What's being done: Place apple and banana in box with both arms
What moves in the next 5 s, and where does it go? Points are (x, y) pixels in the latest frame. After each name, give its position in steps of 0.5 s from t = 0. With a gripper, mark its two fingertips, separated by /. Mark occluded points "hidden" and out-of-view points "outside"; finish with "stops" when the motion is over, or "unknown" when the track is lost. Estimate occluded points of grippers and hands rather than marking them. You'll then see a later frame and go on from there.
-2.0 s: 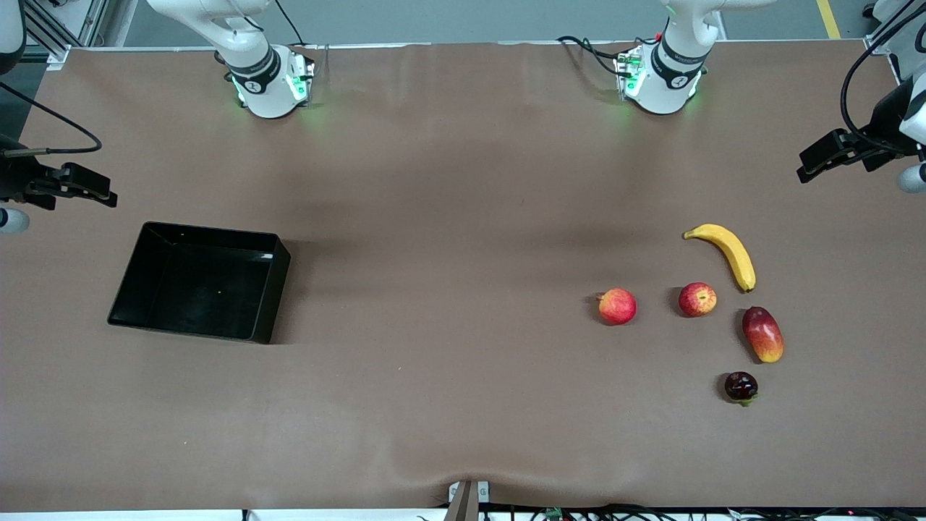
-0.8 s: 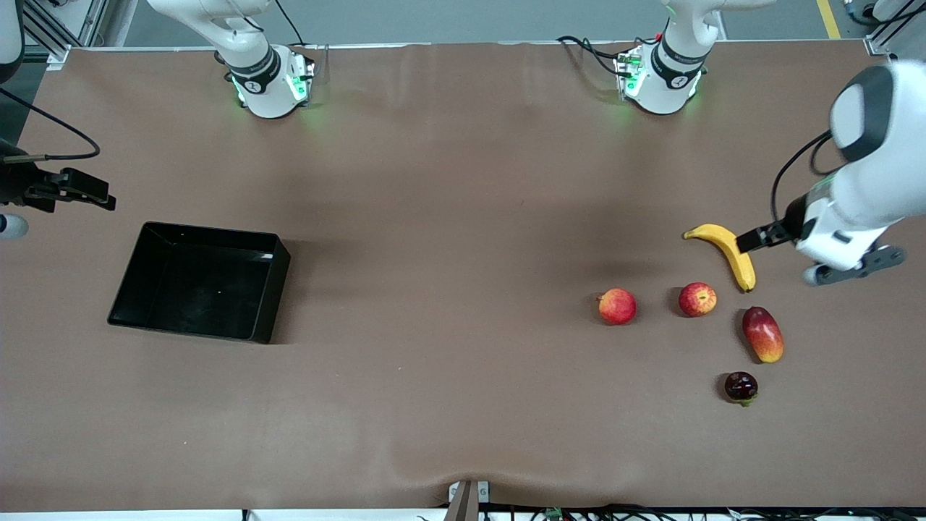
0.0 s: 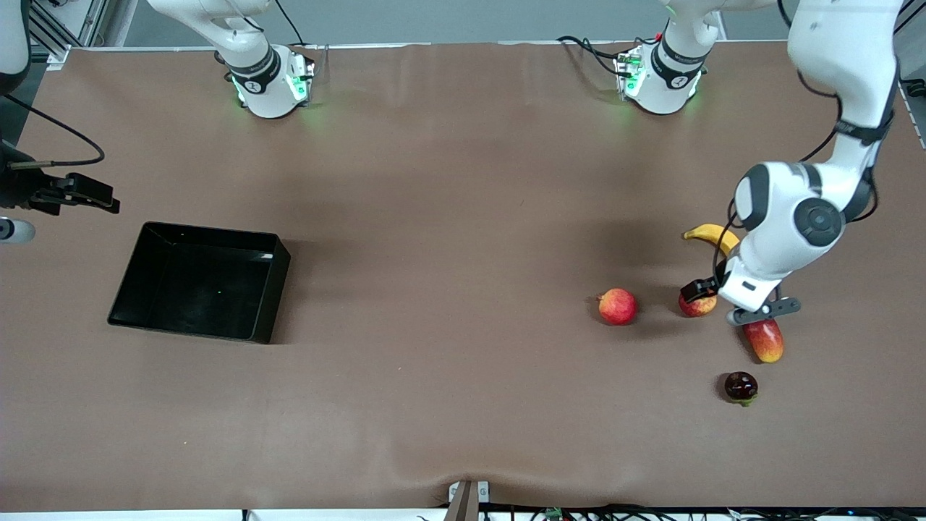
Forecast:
black box: (200, 282) (200, 282) (200, 282) (200, 282) (200, 282) (200, 282) (198, 276) (270, 259) (368, 240) (459, 228) (514, 228)
red-yellow apple: (697, 300) (697, 300) (704, 296) (710, 292) (714, 291) (716, 291) (717, 291) (719, 292) (721, 294) (719, 293) (684, 286)
robot's left gripper: (688, 301)/(726, 292) (676, 306)/(711, 298) (683, 310)/(711, 304) (696, 299)/(728, 291) (701, 298)/(734, 288) (701, 299)/(734, 289) (702, 299)/(735, 289) (703, 300)/(736, 290) (706, 302)/(738, 291) (708, 301)/(742, 290) (671, 297)/(706, 284)
robot's right gripper: (65, 211)/(118, 208) (94, 235)/(143, 232) (96, 261)/(140, 256) (100, 272)/(141, 269) (115, 276)/(153, 275) (135, 277)/(156, 276) (139, 279)/(141, 279) (145, 255)/(147, 255) (273, 243)/(275, 243) (393, 227)/(395, 227) (444, 222)/(446, 222)

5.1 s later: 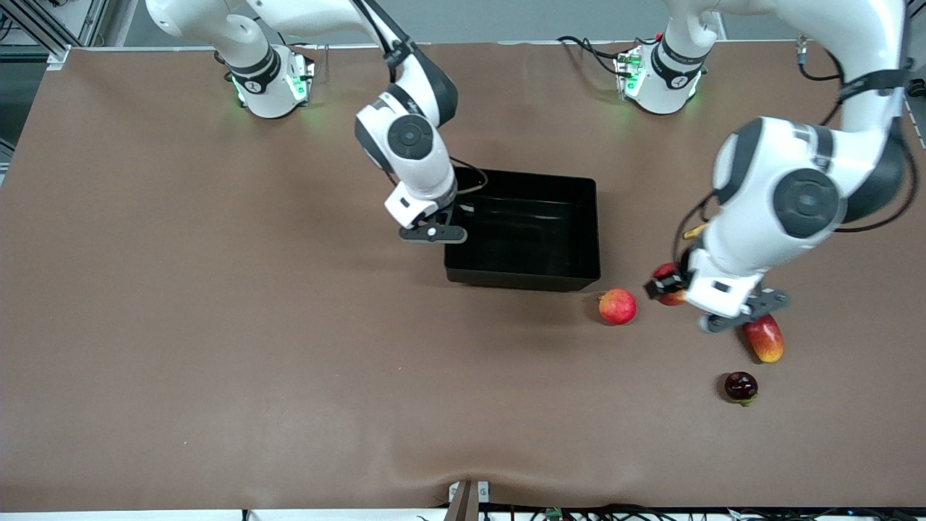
red-yellow apple: (671, 284) (608, 271) hidden hidden hidden hidden hidden (556, 223) stops
robot's left gripper: (652, 293)/(687, 279) (593, 280)/(626, 264) (549, 262)/(578, 246) (539, 236)/(566, 222) (542, 231)/(567, 218) (536, 240)/(570, 224) (627, 262)/(669, 244) (719, 267)/(756, 250) (717, 259)/(750, 243) (717, 255)/(744, 242) (715, 260)/(729, 255)
robot's right gripper: (451, 222)/(454, 222) (437, 227)/(467, 228) (359, 232)/(401, 232) (253, 258)/(295, 249) (163, 265)/(204, 256) (91, 225)/(138, 222) (70, 199)/(119, 202) (58, 190)/(110, 193) (67, 191)/(123, 189) (61, 190)/(115, 190) (80, 188)/(133, 186)

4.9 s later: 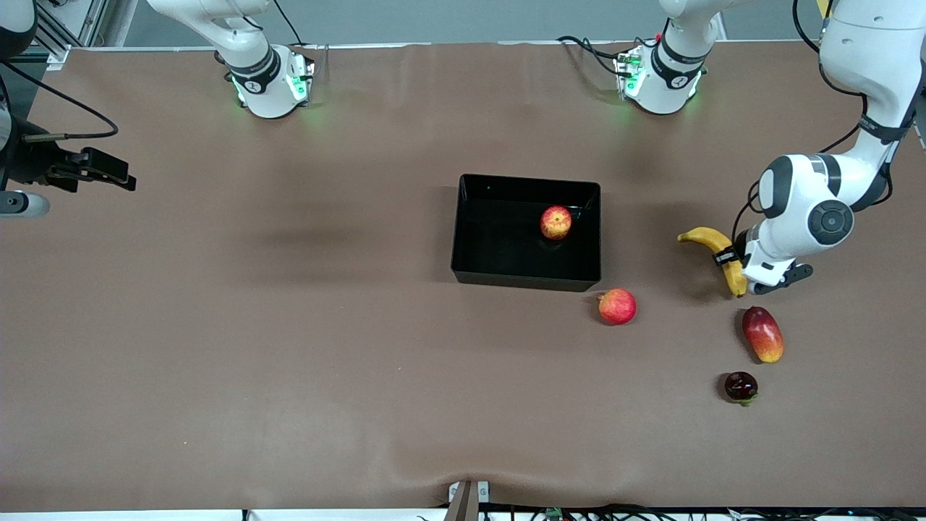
yellow banana: (719, 258) (686, 260) (609, 251) (526, 241) (495, 237) (486, 234) stops
robot's left gripper: (718, 258)/(732, 252) (695, 263)/(712, 260) (603, 252)/(621, 254) (527, 245)/(543, 248) (498, 239)/(513, 243) (492, 232)/(506, 236) (483, 231)/(510, 237) (562, 278)/(610, 274) (714, 265)/(775, 254) (781, 207)/(846, 194) (795, 180)/(859, 169)
robot's right gripper: (81, 187)/(134, 185) (73, 203)/(127, 200) (74, 210)/(129, 207) (91, 196)/(145, 191) (52, 171)/(112, 169) (36, 170)/(94, 170) (40, 162)/(99, 161) (48, 166)/(108, 165) (51, 176)/(110, 175) (32, 172)/(94, 171) (14, 169)/(78, 168)

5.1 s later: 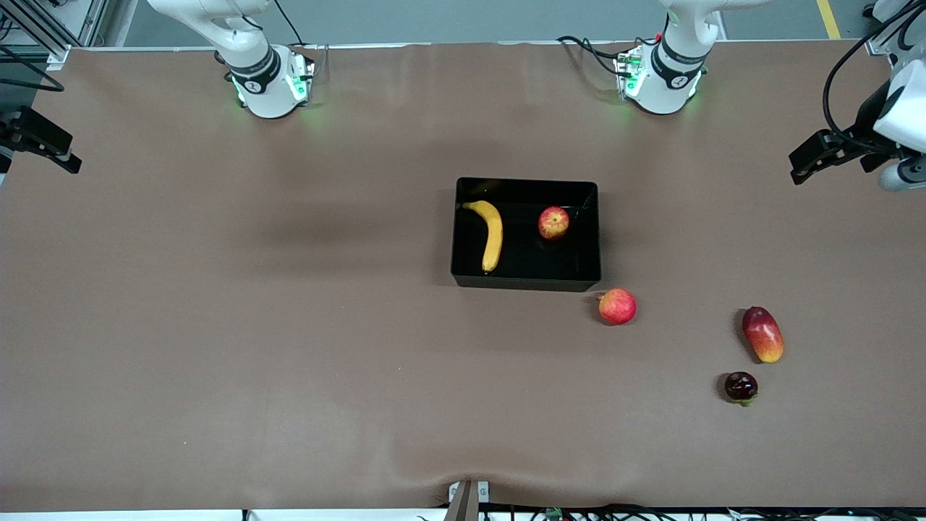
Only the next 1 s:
robot's left gripper: (796, 180)/(860, 168) (790, 177)/(854, 169) (776, 176)/(839, 169)

